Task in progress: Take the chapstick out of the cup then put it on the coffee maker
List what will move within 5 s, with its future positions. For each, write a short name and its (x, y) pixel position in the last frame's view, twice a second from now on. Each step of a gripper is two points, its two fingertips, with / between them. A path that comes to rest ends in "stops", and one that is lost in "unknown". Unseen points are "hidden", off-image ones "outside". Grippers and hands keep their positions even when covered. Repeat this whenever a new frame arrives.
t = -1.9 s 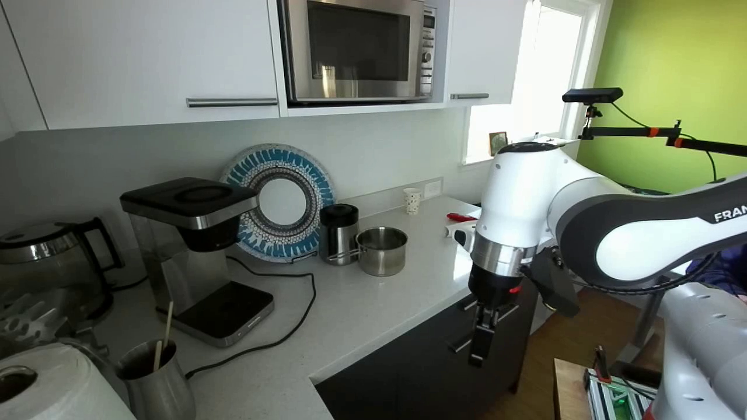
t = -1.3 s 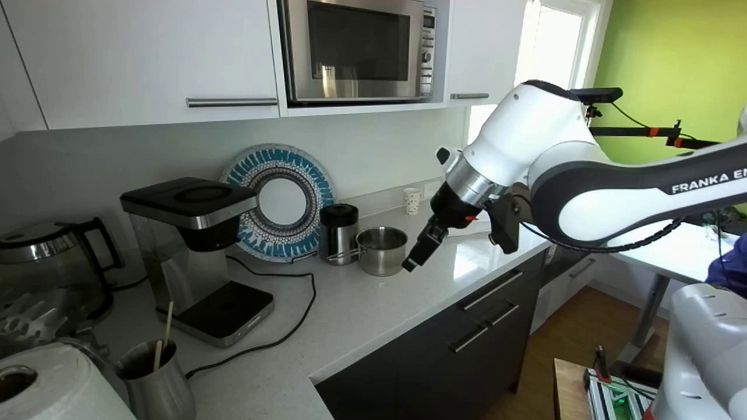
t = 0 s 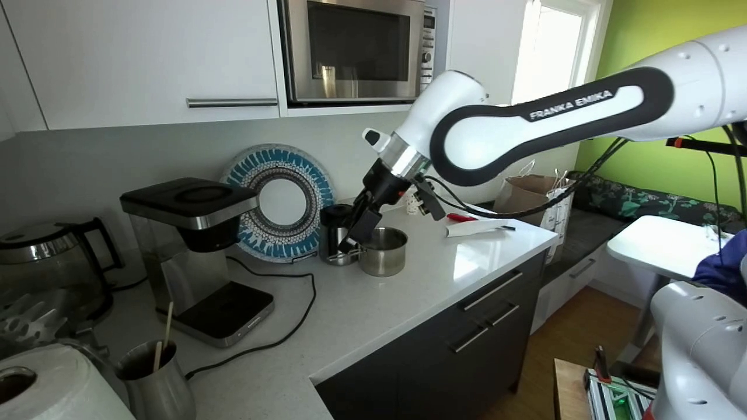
wooden chopstick: (165, 341) (165, 341) (165, 341) (165, 341) (165, 341) (165, 341) (162, 342) (157, 345) (153, 346) (149, 336) (147, 324)
gripper: (344, 228)/(342, 251) (294, 261)/(301, 284) (267, 279)/(278, 303) (232, 285)/(250, 310) (185, 280)/(203, 307) (167, 291)/(179, 316) (169, 314)/(173, 321) (168, 321)/(169, 323) (159, 324)/(159, 326) (153, 302)/(154, 303) (151, 278)/(151, 280)

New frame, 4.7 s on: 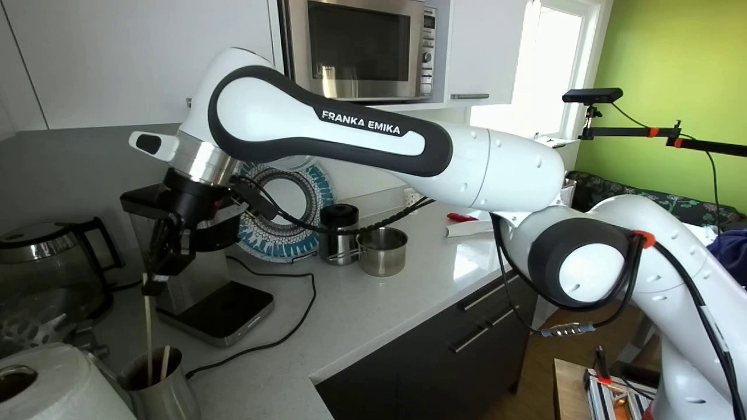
wooden chopstick: (148, 330) (146, 321) (152, 310) (167, 283) (192, 262) (226, 262) hidden (324, 204) (324, 231) hidden hidden
gripper: (153, 292)/(154, 294) (145, 278)/(145, 280) (137, 272)/(137, 275) (151, 243)/(150, 246) (174, 227)/(173, 230) (200, 233)/(199, 236) (262, 230)/(261, 233) (322, 201)/(321, 204) (314, 224)/(314, 227) (317, 204)/(317, 207) (283, 179)/(285, 181)

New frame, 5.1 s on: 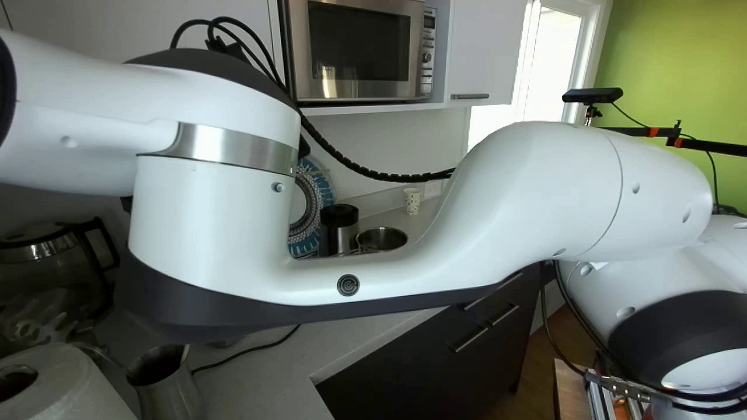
gripper: (270, 172)/(272, 174) (238, 156)/(240, 159) (167, 152)/(170, 155) (150, 138)/(153, 140) (157, 137)/(159, 140) (173, 151)/(174, 154) (181, 176)/(181, 178) (195, 187)/(195, 189) (200, 175)/(203, 197) (171, 171)/(182, 218) (119, 241)/(150, 289)

